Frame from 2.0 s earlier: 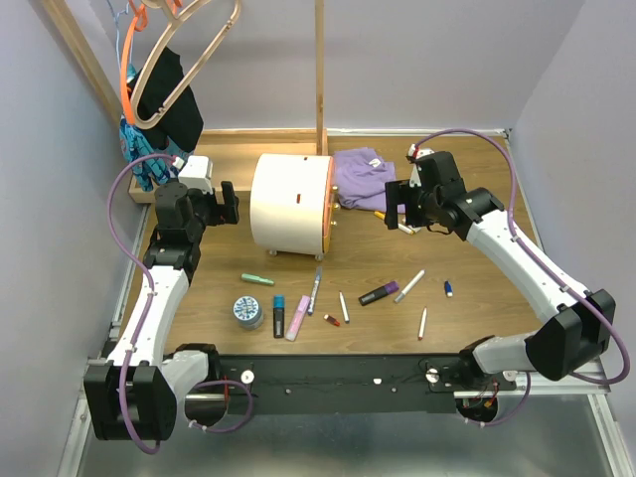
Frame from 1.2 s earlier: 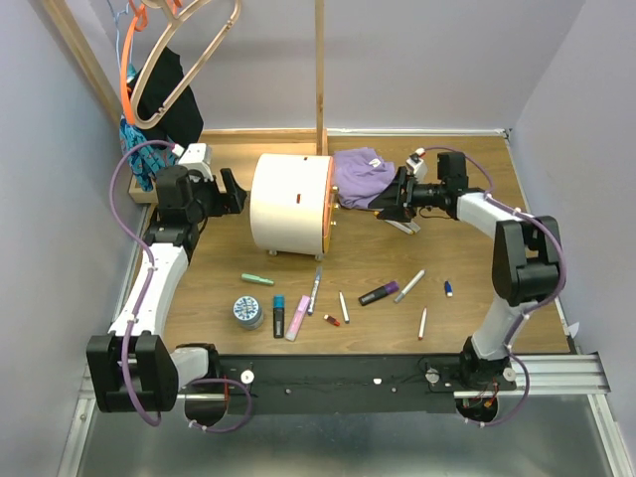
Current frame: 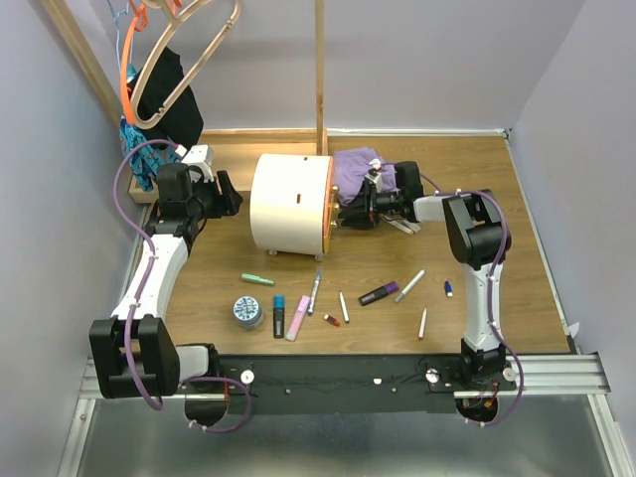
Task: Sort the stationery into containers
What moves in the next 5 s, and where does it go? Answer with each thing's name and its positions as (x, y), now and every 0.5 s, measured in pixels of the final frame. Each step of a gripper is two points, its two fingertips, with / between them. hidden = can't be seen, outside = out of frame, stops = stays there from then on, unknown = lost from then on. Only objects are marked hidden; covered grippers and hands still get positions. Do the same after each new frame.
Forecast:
robot's right gripper: (338, 217)/(341, 224) (334, 220)/(336, 226) (334, 220)/(335, 224) (333, 220)/(334, 225) (332, 226)/(333, 229) (343, 231)/(344, 234) (358, 236)/(359, 239) (366, 232)/(371, 240) (406, 219)/(417, 219) (423, 217)/(434, 215) (415, 221)/(425, 218)

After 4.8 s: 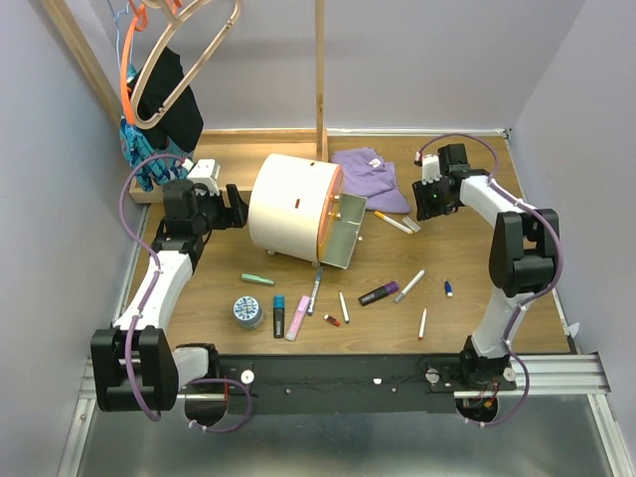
small grey eraser: (411, 225) (412, 225) (414, 224) (393, 212) (359, 205) (345, 223) (338, 232) stops
robot's left gripper: (222, 205)/(248, 206) (223, 205)/(248, 207) (223, 206)/(249, 208) (223, 204)/(249, 205) (223, 204)/(249, 205) (222, 206)/(248, 207) (222, 207)/(248, 208) (212, 201)/(240, 210) (213, 221)/(242, 233) (206, 210)/(236, 222) (204, 216)/(234, 229)
robot's right gripper: (419, 219)/(429, 215) (410, 225)/(420, 221) (411, 224)/(416, 222) (400, 202)/(402, 201) (354, 206)/(355, 206) (348, 212)/(350, 212) (352, 216)/(361, 214) (379, 242)/(388, 233) (400, 242)/(411, 233) (440, 245)/(454, 243) (437, 218)/(450, 216)

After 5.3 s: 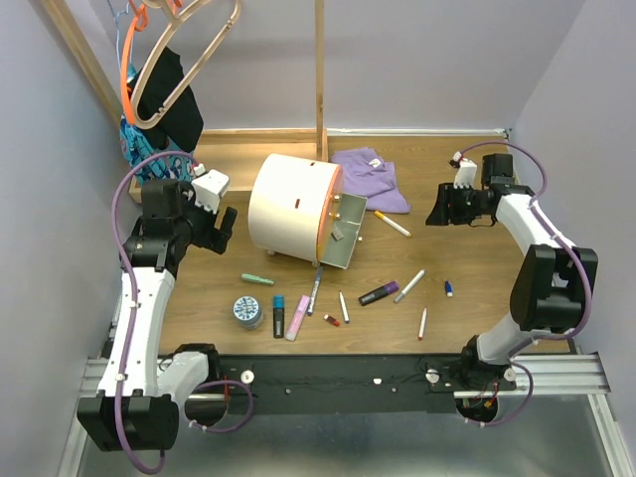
light green highlighter: (257, 279) (257, 279) (257, 279) (257, 279) (257, 279) (258, 280) (256, 273) (264, 244) (291, 202) (316, 173) (330, 173)
robot's left gripper: (201, 217)/(230, 232) (198, 221)/(226, 240) (221, 261)/(229, 280) (239, 272)/(241, 285) (246, 269)/(246, 279) (247, 273)/(247, 283) (246, 278)/(246, 281) (237, 261)/(237, 265) (276, 211)/(277, 214) (309, 182)/(310, 184) (325, 187)/(325, 190)
robot's right gripper: (428, 222)/(440, 221) (424, 219)/(435, 217) (424, 219)/(434, 217) (426, 217)/(437, 214) (424, 214)/(435, 210) (423, 215)/(434, 211) (422, 214)/(433, 211) (416, 211)/(425, 207) (399, 200)/(404, 193) (354, 180)/(353, 173) (333, 183)/(331, 175)

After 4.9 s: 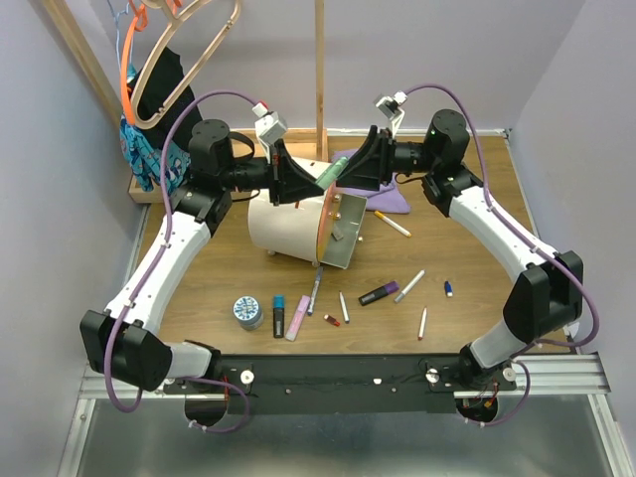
light green highlighter: (331, 173) (328, 174) (328, 171) (328, 169) (337, 167) (365, 180) (362, 209) (353, 228) (349, 238) (348, 240) (342, 238)
robot's left gripper: (323, 186)/(324, 188) (324, 189)/(325, 191) (323, 182)/(324, 183) (323, 181)/(324, 183) (309, 173)/(321, 188) (254, 180)/(278, 206) (246, 189)/(272, 213) (246, 189)/(272, 212) (239, 183)/(265, 203) (221, 180)/(252, 197) (223, 182)/(254, 198)
robot's right gripper: (337, 182)/(335, 175) (331, 183)/(329, 175) (330, 183)/(328, 173) (327, 176)/(326, 167) (328, 170)/(328, 169) (365, 190)/(365, 190) (361, 209)/(362, 208) (360, 205)/(369, 201) (376, 222)/(376, 222) (369, 221)/(369, 221) (357, 226)/(357, 226)

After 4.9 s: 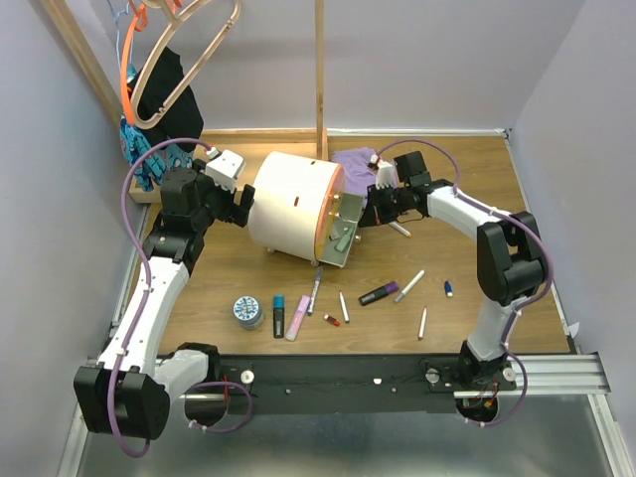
yellow drawer: (327, 218) (329, 219) (329, 219) (329, 219) (328, 219) (328, 219) (328, 219) (329, 219) (333, 220) (340, 222) (350, 227)
light green highlighter: (345, 238) (333, 235) (328, 234) hidden hidden hidden hidden hidden hidden hidden hidden
robot's right gripper: (359, 225)/(359, 225) (346, 221)/(346, 221) (339, 221)/(339, 221) (343, 224)/(349, 223) (369, 215)/(370, 216) (353, 221)/(353, 222) (338, 216)/(338, 217) (333, 217)/(333, 218) (338, 223)/(338, 223) (360, 232)/(360, 232) (370, 237)/(369, 237)

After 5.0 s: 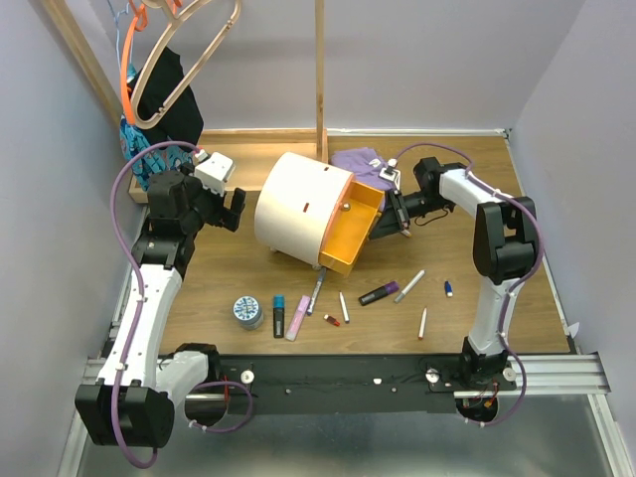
round blue-patterned jar: (248, 312) (248, 312) (248, 312) (248, 312) (248, 312) (248, 312) (248, 312) (248, 312) (248, 273) (307, 181) hidden
robot's left gripper: (211, 186)/(242, 202) (208, 188)/(240, 204) (204, 192)/(237, 208) (185, 210)/(222, 223) (146, 192)/(187, 188) (169, 174)/(203, 169) (166, 160)/(201, 158) (167, 161)/(202, 159) (169, 156)/(204, 157) (178, 155)/(210, 157) (192, 158)/(224, 165)
robot's right gripper: (369, 237)/(369, 237) (372, 237)/(372, 237) (386, 254)/(386, 251) (350, 255)/(348, 231) (277, 307)/(268, 270) (256, 328)/(248, 296) (243, 327)/(238, 296) (247, 324)/(244, 302) (255, 302)/(252, 275) (301, 195)/(311, 167) (353, 189)/(369, 166)

